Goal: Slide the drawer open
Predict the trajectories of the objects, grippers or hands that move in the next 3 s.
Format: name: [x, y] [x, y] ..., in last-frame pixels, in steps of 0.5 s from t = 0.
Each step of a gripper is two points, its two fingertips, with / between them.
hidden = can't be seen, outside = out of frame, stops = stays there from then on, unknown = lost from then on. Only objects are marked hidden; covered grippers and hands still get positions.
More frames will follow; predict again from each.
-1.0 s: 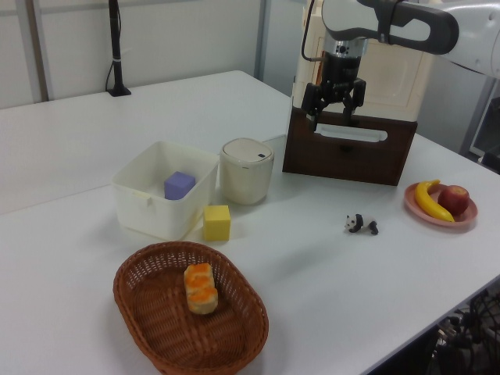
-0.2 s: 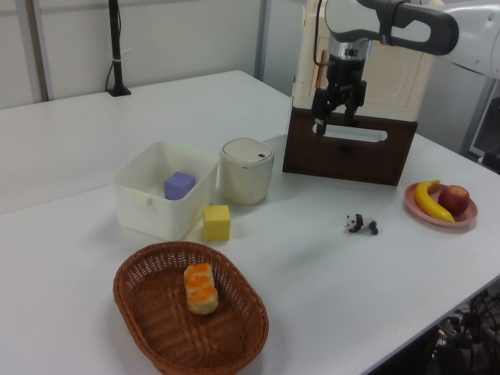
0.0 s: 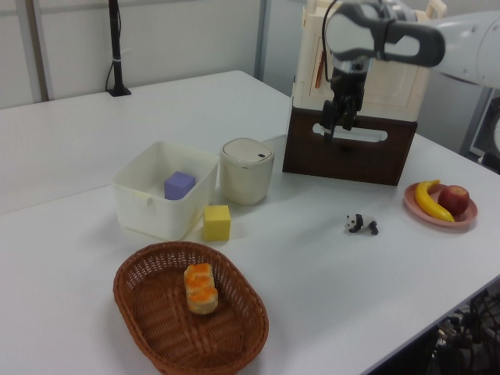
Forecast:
dark brown drawer with white handle: [352, 121] [352, 121] [352, 121] [352, 122] [352, 127] [353, 133] [353, 140]
gripper: [347, 129]/[329, 141] [349, 129]/[340, 147] [348, 132]/[340, 149] [346, 137]/[339, 155] [339, 144]/[335, 162] [333, 150]/[330, 168] [332, 151]/[330, 168]

